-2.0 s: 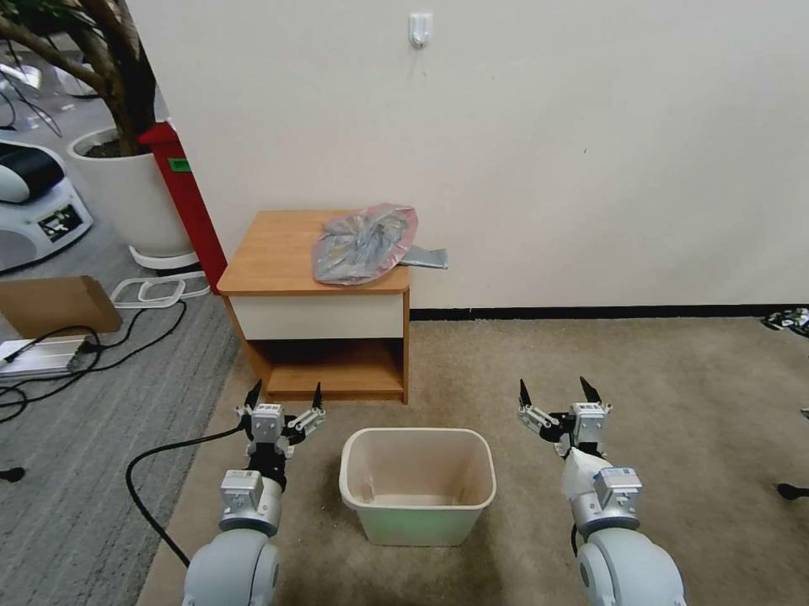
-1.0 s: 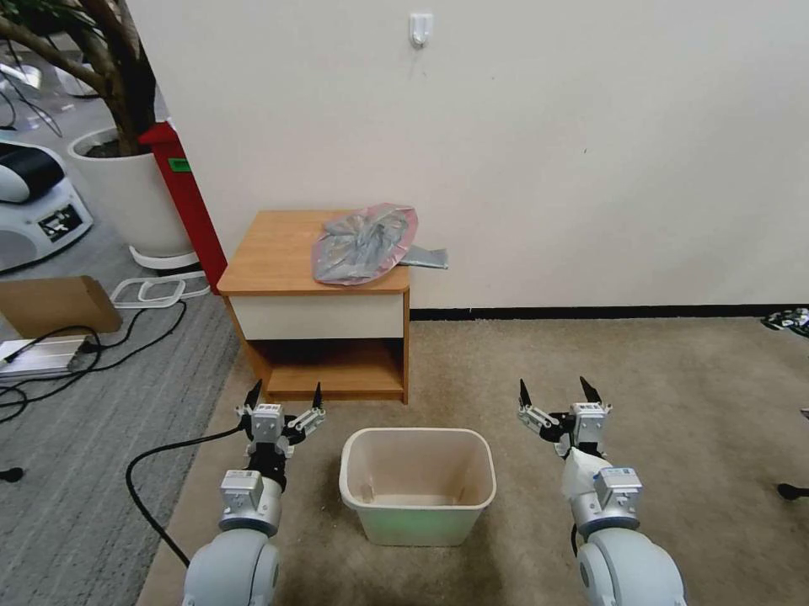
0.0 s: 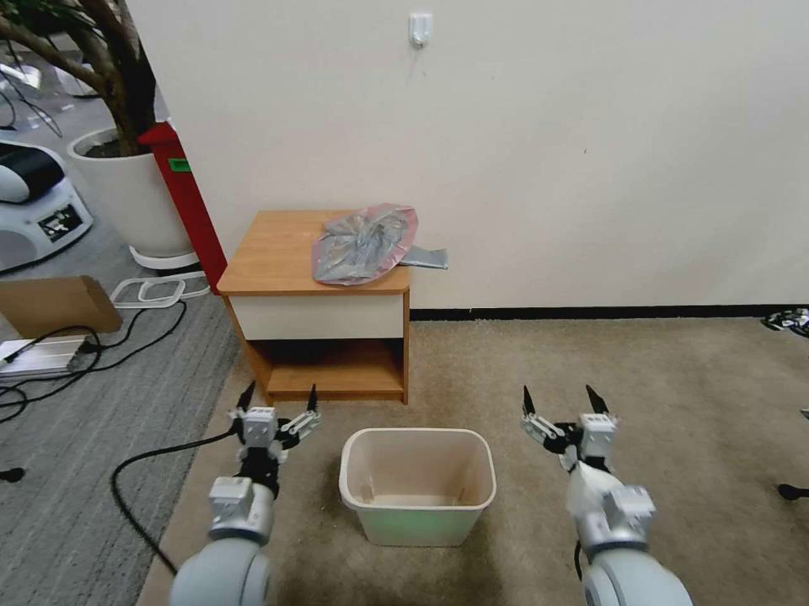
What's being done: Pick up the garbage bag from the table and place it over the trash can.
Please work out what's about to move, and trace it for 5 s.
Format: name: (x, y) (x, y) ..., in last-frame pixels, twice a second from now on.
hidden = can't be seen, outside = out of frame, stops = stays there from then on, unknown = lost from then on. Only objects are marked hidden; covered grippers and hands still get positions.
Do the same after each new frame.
gray garbage bag with pink rim: (370, 245) (370, 245) (370, 245) (370, 245) (370, 245) (370, 245) (370, 245) (360, 253) (349, 261) (347, 313) (359, 431)
robot's left gripper: (285, 392) (244, 404) (226, 415) (219, 421) (213, 428) (213, 427) (215, 425) (216, 423) stops
robot's right gripper: (558, 395) (603, 415) (561, 420) (490, 332) (447, 275) (445, 271) (443, 255) (440, 260) (438, 263) (423, 313) (429, 415)

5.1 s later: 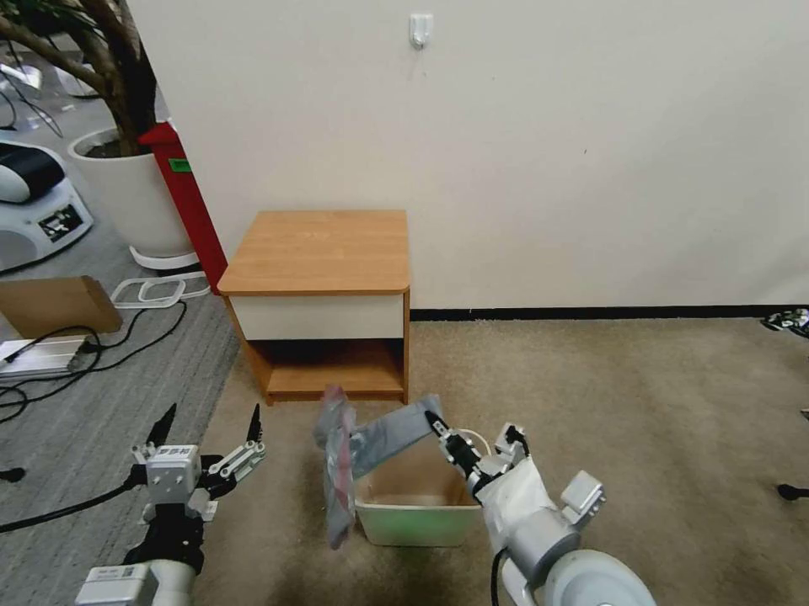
gray garbage bag with pink rim: (362, 454) (367, 463) (376, 469) (382, 469) (383, 469) (382, 468) (382, 468) (383, 468) (388, 470) stops
robot's left gripper: (215, 418) (211, 416) (212, 416) (231, 418) (318, 431) (336, 437) (346, 450) (342, 461) (349, 466) (346, 468) (356, 472)
robot's right gripper: (433, 424) (458, 448) (475, 456) (484, 451) (480, 460) (469, 466) (484, 451) (496, 453) (499, 457) (498, 462) (503, 465)

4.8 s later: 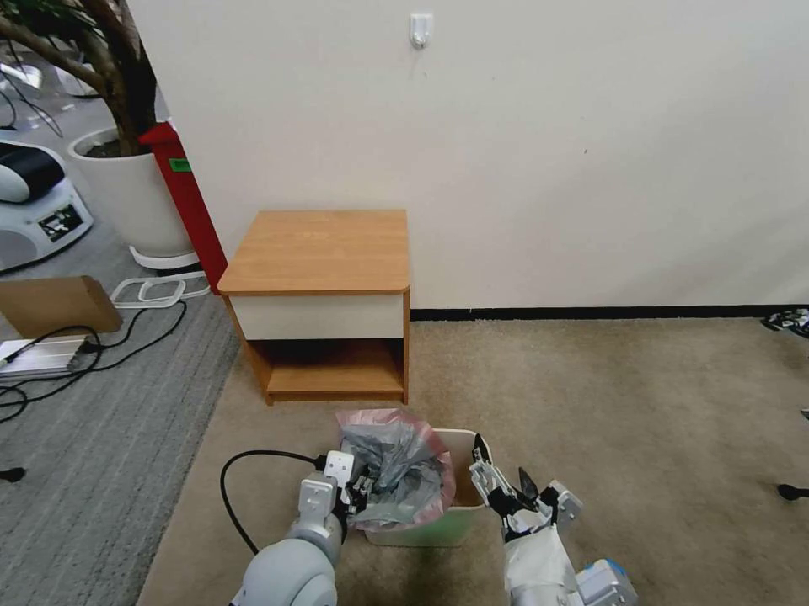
gray garbage bag with pink rim: (393, 468) (390, 475) (388, 473) (386, 466) (384, 458) (384, 452) (383, 447) (385, 437) (388, 428) (393, 423) (394, 414)
pale green trash can: (417, 485) (420, 486) (422, 480) (424, 471) (426, 461) (419, 457) (411, 452) (406, 449) (402, 444) (400, 438) (398, 428)
robot's left gripper: (353, 469) (355, 476) (343, 451) (345, 442) (348, 438) (353, 434) (339, 439) (335, 448) (337, 451) (327, 438) (326, 426)
robot's right gripper: (500, 464) (493, 452) (457, 460) (435, 458) (424, 463) (423, 458) (438, 444) (445, 416) (473, 401) (485, 410) (493, 387)

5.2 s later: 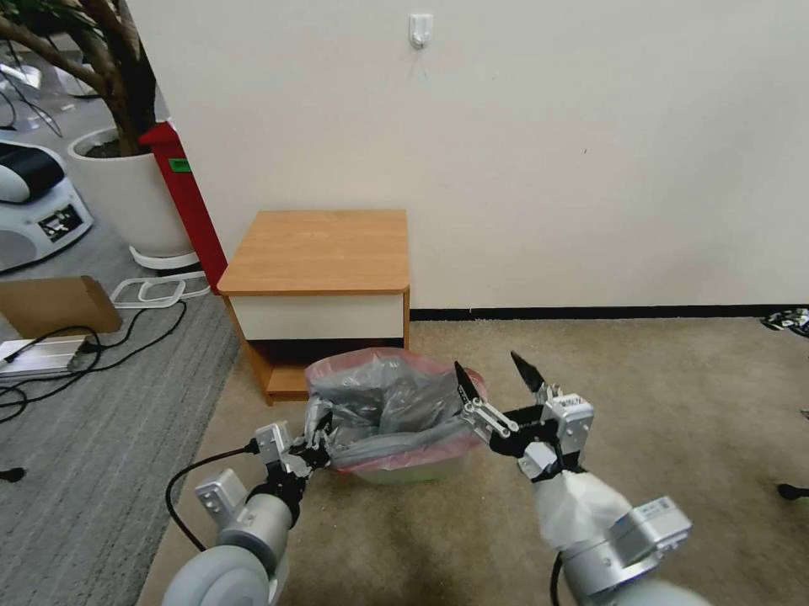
gray garbage bag with pink rim: (393, 409) (397, 413) (399, 415) (404, 415) (412, 412) (404, 413) (397, 400) (392, 391) (386, 383) stops
pale green trash can: (397, 423) (402, 415) (404, 417) (409, 422) (416, 433) (406, 423) (399, 408) (395, 398) (388, 389) stops
robot's left gripper: (325, 421) (322, 407) (324, 401) (327, 406) (334, 417) (328, 413) (321, 406) (315, 404) (307, 391) (311, 392) (313, 391)
robot's right gripper: (493, 372) (475, 388) (468, 396) (473, 381) (500, 376) (505, 389) (508, 389) (531, 363) (505, 371) (500, 367) (491, 364)

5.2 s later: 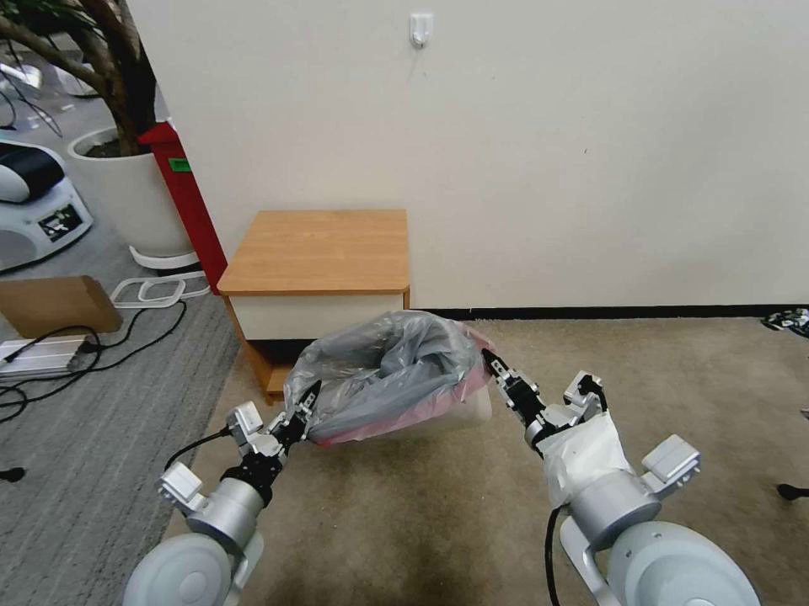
gray garbage bag with pink rim: (387, 377) (388, 376) (387, 366) (376, 370) (379, 368) (385, 367) (391, 367) (397, 366) (401, 363) (404, 360) (391, 365)
pale green trash can: (389, 383) (389, 380) (392, 371) (381, 374) (382, 371) (386, 369) (390, 368) (394, 367) (399, 366) (401, 366) (389, 368)
robot's left gripper: (312, 392) (312, 390) (310, 383) (301, 391) (309, 386) (313, 382) (316, 381) (318, 381) (321, 376) (323, 378) (308, 372)
robot's right gripper: (493, 365) (501, 361) (521, 353) (510, 341) (502, 346) (491, 349) (479, 348) (481, 344) (495, 348) (504, 349) (503, 357)

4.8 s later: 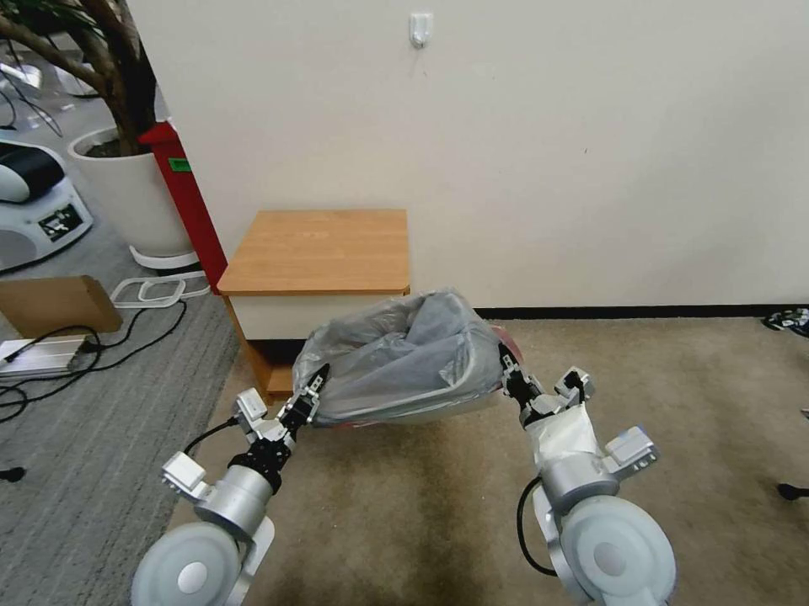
gray garbage bag with pink rim: (403, 361) (373, 371) (379, 391) (395, 413) (412, 426) (427, 434) (440, 439) (447, 442) (451, 442) (431, 432) (427, 436)
pale green trash can: (401, 365) (371, 372) (378, 393) (395, 417) (412, 429) (427, 437) (440, 442) (447, 444) (451, 444) (431, 434) (427, 439)
robot's left gripper: (319, 375) (294, 376) (304, 388) (327, 392) (345, 397) (357, 400) (368, 400) (377, 402) (377, 401) (363, 406) (364, 430)
robot's right gripper: (506, 356) (523, 349) (452, 345) (389, 406) (391, 413) (400, 420) (408, 416) (413, 416) (412, 416) (412, 419) (450, 382)

